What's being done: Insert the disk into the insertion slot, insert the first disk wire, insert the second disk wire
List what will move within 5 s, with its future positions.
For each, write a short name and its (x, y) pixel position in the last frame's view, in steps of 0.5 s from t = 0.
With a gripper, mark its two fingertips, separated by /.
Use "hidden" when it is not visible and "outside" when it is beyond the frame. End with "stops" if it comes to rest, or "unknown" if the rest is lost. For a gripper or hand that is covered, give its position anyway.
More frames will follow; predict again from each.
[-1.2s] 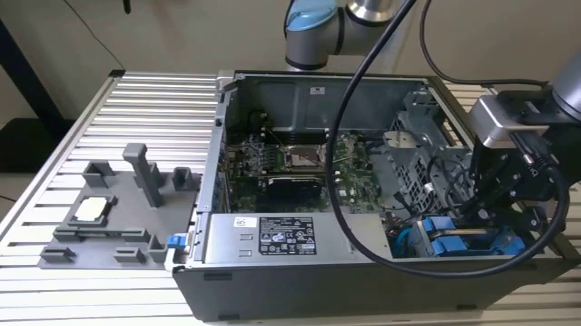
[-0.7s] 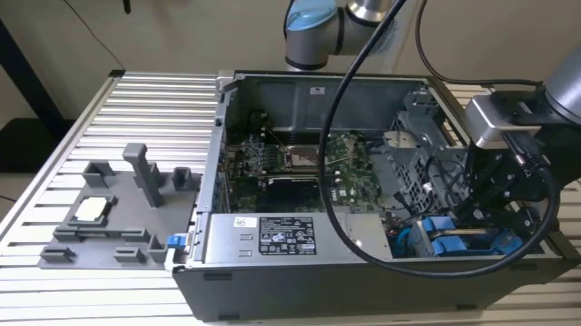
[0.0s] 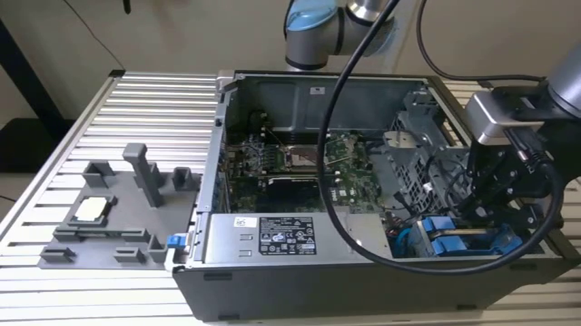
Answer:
gripper: (467, 210)/(469, 213) (467, 210)/(469, 214) (467, 211)/(469, 214) (467, 211)/(469, 215) (466, 212)/(468, 215) (465, 213)/(467, 217) (464, 214)/(465, 218) (462, 211)/(467, 222) (464, 206)/(471, 220) (471, 197)/(478, 212) (480, 187)/(488, 201)

